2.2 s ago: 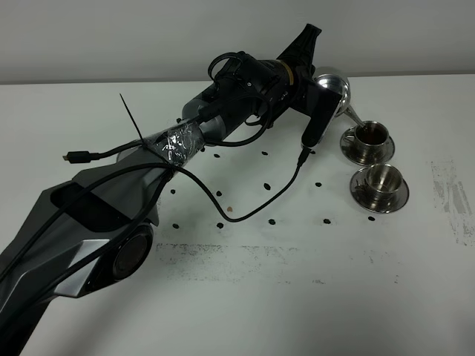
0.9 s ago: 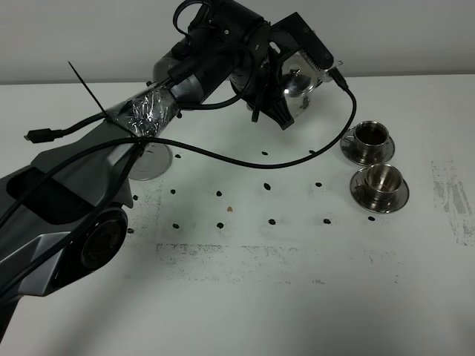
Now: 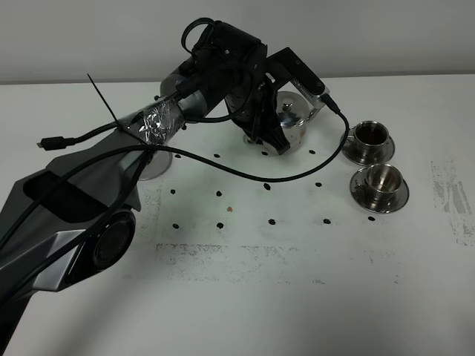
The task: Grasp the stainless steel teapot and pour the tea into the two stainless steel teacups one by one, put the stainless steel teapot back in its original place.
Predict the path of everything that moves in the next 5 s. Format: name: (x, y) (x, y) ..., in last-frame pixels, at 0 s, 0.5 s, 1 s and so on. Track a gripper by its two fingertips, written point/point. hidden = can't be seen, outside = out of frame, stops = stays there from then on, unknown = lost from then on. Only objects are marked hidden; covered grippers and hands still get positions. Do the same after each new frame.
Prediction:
stainless steel teapot: (286, 123) (290, 102) (282, 117) (285, 133) (313, 137) (315, 129) (316, 136) (317, 141) (318, 146) (324, 142) (331, 140)
black robot gripper: (250, 133)/(257, 138) (251, 110)/(258, 115) (241, 122)/(248, 128) (243, 128)/(248, 135) (270, 125)/(273, 134) (274, 117)/(276, 126) (276, 123)/(278, 131) (278, 128)/(279, 136) (280, 132)/(281, 140) (287, 129)/(287, 137) (296, 126)/(294, 135)

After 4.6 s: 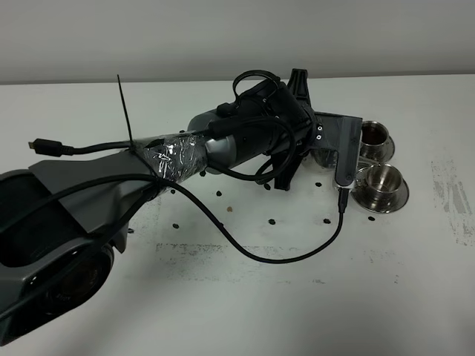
stainless steel teapot: (324, 142) (331, 140) (335, 142) (333, 142) (334, 139) (336, 136) (337, 134) (337, 133) (336, 132) (336, 131) (340, 130)
black robot gripper: (288, 128)/(287, 136) (297, 126)/(295, 134) (301, 127)/(300, 135) (302, 126)/(300, 134) (303, 124)/(301, 133) (305, 123)/(302, 131) (306, 121)/(303, 129) (306, 120)/(303, 128) (306, 120)/(304, 127) (307, 119)/(304, 126) (311, 118)/(308, 126)

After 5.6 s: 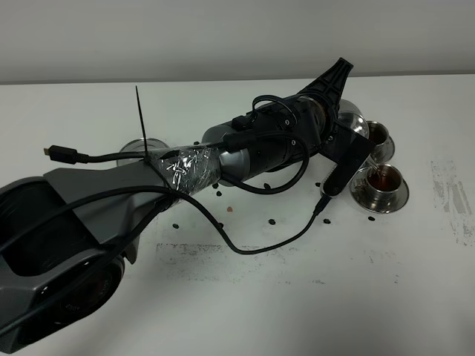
stainless steel teapot: (342, 128) (342, 128) (343, 127) (343, 127) (343, 127) (343, 127) (345, 126) (346, 126) (339, 79) (304, 82) (300, 132)
black robot gripper: (313, 117)/(310, 125) (314, 117)/(310, 124) (314, 116)/(311, 123) (315, 116)/(311, 123) (315, 116)/(311, 123) (315, 116)/(311, 123) (314, 117)/(311, 125) (313, 118)/(311, 126) (297, 80)/(299, 88) (263, 91)/(269, 98) (261, 143)/(268, 149)

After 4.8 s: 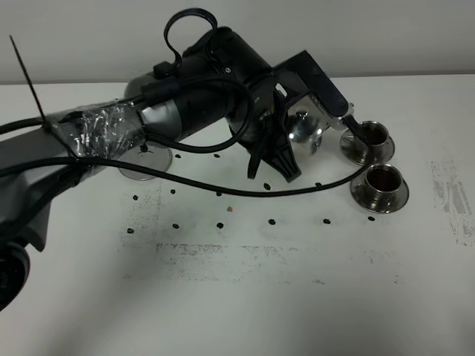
stainless steel teapot: (303, 128) (296, 137) (290, 147) (259, 138) (193, 127) (145, 130) (137, 140) (140, 143) stops
black robot gripper: (263, 138)/(270, 145) (259, 148)/(265, 154) (254, 158)/(261, 164) (223, 151)/(230, 156) (157, 142)/(164, 147) (112, 150)/(120, 155) (108, 161)/(115, 165) (112, 164)/(119, 168) (110, 165)/(118, 168) (106, 162)/(123, 168) (85, 145)/(109, 153)

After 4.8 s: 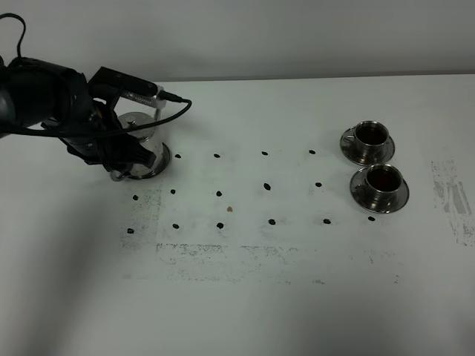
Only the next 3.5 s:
black robot gripper: (104, 160)/(127, 168) (55, 122)/(83, 131) outside outside outside outside outside outside

